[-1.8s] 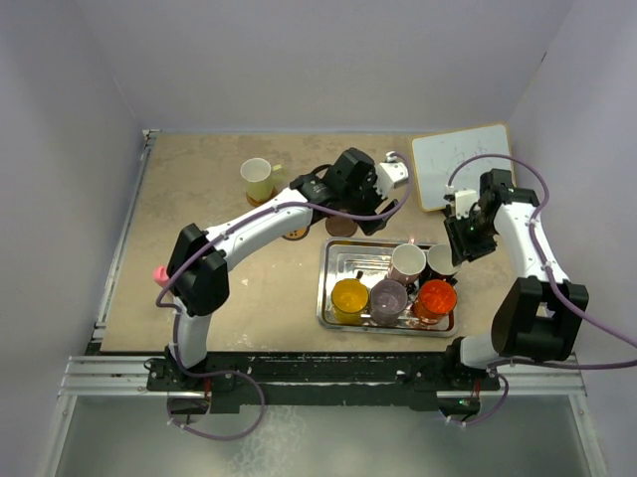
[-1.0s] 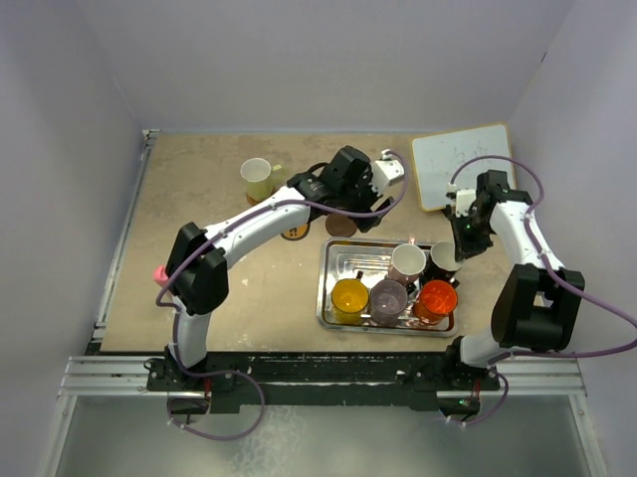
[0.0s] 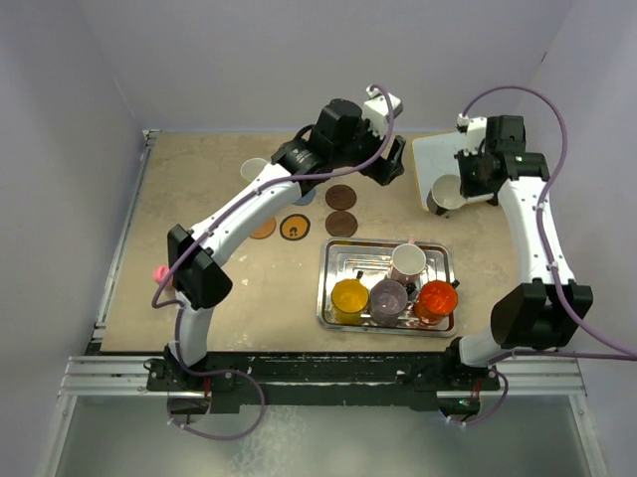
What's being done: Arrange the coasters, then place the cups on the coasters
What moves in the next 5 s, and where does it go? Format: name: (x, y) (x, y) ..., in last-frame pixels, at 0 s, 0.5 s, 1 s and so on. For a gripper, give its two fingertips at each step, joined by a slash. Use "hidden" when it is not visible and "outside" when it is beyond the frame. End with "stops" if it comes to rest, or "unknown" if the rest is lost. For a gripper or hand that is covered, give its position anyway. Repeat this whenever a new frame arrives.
black mug with white interior: (446, 196) (421, 175) (407, 171) (396, 173) (386, 172) (341, 164) (308, 155) (304, 158) (302, 174) stops
robot's left gripper: (377, 151)/(403, 170) (384, 163)/(409, 170) (383, 164)/(403, 168) (385, 167)/(388, 168) (374, 165)/(377, 165) (331, 156)/(334, 157) (298, 146)/(300, 148) (299, 147)/(301, 149) (294, 166)/(296, 167) stops
robot's right gripper: (462, 190)/(464, 190) (435, 164)/(437, 163) (424, 164)/(426, 164) (410, 164)/(412, 164) (399, 163)/(400, 162) (384, 166)/(394, 163) (396, 176)/(407, 172) (397, 188)/(408, 183) (398, 191)/(409, 186) (398, 195)/(408, 190) (399, 196)/(410, 190)

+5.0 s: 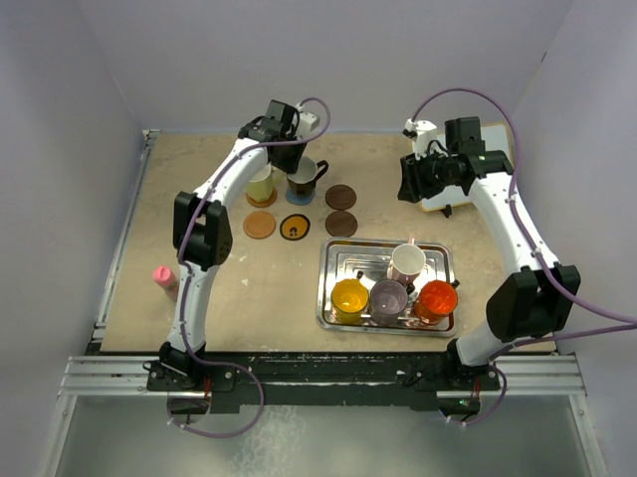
pink mug: (406, 264) (406, 264) (406, 264) (406, 264) (406, 264) (406, 264) (406, 263) (407, 259) (407, 209) (393, 194) (385, 192)
robot's left gripper: (294, 170)/(296, 171) (292, 175)/(294, 176) (292, 173)/(296, 176) (290, 168)/(301, 174) (297, 142)/(312, 151) (303, 157)/(320, 169) (316, 171)/(333, 186) (327, 186)/(348, 196) (347, 177)/(370, 184) (360, 176)/(384, 179) (370, 185)/(382, 185)
robot's right gripper: (399, 196)/(410, 190) (401, 200)/(412, 194) (402, 204)/(413, 197) (406, 216)/(417, 208) (418, 248)/(430, 239) (416, 253)/(425, 248) (414, 254)/(419, 251) (417, 250)/(419, 250) (420, 206)/(422, 206) (408, 189)/(410, 188) (399, 183)/(401, 183)

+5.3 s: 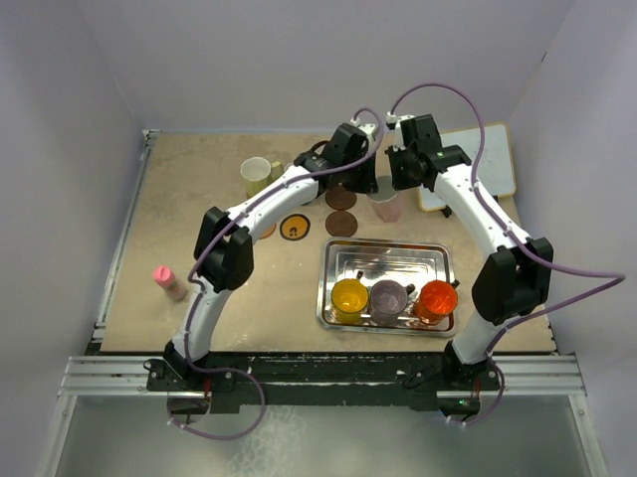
pink mug: (384, 199) (374, 192) (356, 179) (346, 177) (342, 180) stops
robot's left gripper: (375, 189)/(377, 189) (368, 185)/(369, 186) (348, 166)/(350, 167) (334, 160)/(335, 161) (335, 169)/(337, 170) (335, 172)/(337, 173) (334, 174)/(335, 175) (335, 170)/(338, 172) (336, 166)/(342, 171) (335, 151)/(350, 169) (353, 221)/(363, 245)
robot's right gripper: (393, 184)/(395, 184) (386, 182)/(388, 182) (384, 179)/(391, 178) (398, 191)/(404, 189) (402, 202)/(409, 200) (405, 202)/(412, 199) (405, 204)/(413, 201) (405, 204)/(413, 201) (405, 208)/(415, 204) (410, 223)/(425, 216) (421, 235)/(441, 228)

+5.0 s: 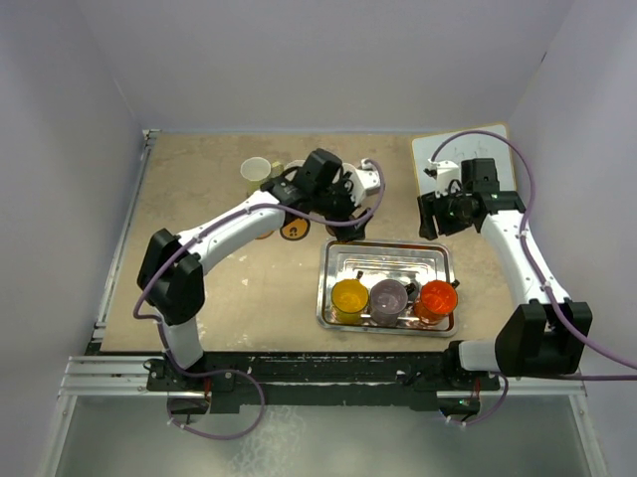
yellow glass cup: (349, 300) (349, 300) (349, 300) (349, 300) (348, 300) (346, 285) (330, 255) (283, 223) (261, 215) stops
robot's left gripper: (353, 213)/(364, 237) (345, 256)/(355, 281) (334, 272)/(346, 293) (336, 281)/(343, 292) (342, 285)/(345, 289) (345, 276)/(346, 278) (334, 235)/(334, 237) (284, 210)/(285, 212) (260, 197)/(260, 199) (261, 199)/(261, 201) (261, 203)/(260, 204)

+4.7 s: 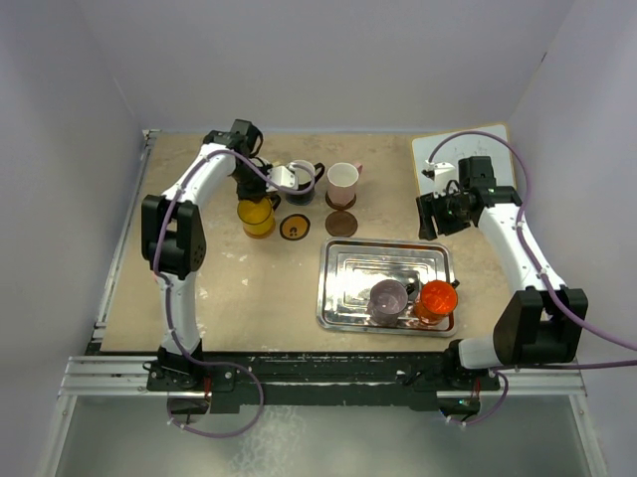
purple glass cup: (388, 301) (388, 301) (388, 301) (388, 301) (388, 301) (388, 301) (388, 301) (388, 301) (388, 301) (382, 302) (363, 282)
robot's left gripper: (261, 201)/(261, 203) (261, 202)/(261, 204) (261, 199)/(261, 205) (257, 181)/(257, 196) (323, 210)/(324, 238) (368, 241)/(374, 268) (383, 264)/(389, 291) (383, 274)/(387, 294) (383, 282)/(385, 292) (384, 286)/(384, 288) (365, 268)/(365, 270)
robot's right gripper: (421, 236)/(440, 229) (423, 237)/(443, 230) (426, 236)/(445, 229) (426, 236)/(446, 229) (423, 227)/(443, 220) (426, 224)/(446, 218) (429, 227)/(451, 222) (432, 227)/(454, 223) stops

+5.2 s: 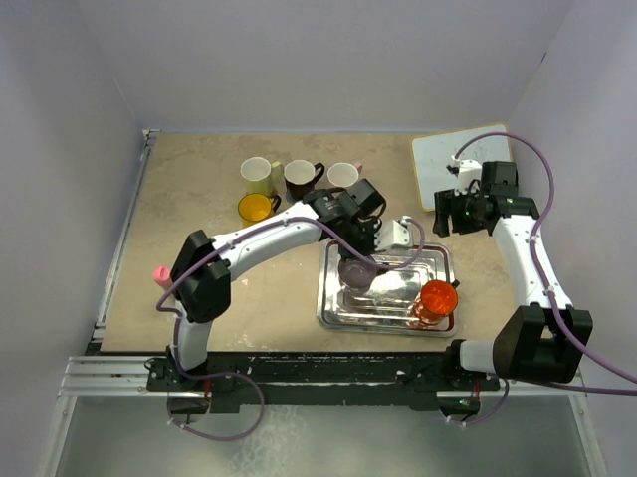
purple glass cup: (356, 274) (336, 242) (300, 208) (299, 210) (297, 215) (295, 217) (295, 219) (295, 219) (295, 219) hidden hidden
robot's left gripper: (361, 258)/(361, 260) (337, 227)/(338, 229) (298, 191)/(299, 192) (295, 194)/(296, 195) (293, 201)/(294, 203) (291, 205)/(292, 207) (289, 201)/(293, 206) (290, 195)/(298, 205) (333, 197)/(344, 220) (359, 213)/(369, 238) (350, 211)/(362, 235)
robot's right gripper: (435, 229)/(459, 224) (435, 228)/(469, 221) (435, 229)/(468, 222) (432, 230)/(465, 223) (431, 231)/(462, 224) (430, 232)/(461, 225) (430, 232)/(461, 225) (430, 232)/(461, 225) (430, 231)/(462, 226) (438, 244)/(469, 233) (449, 299)/(474, 282)

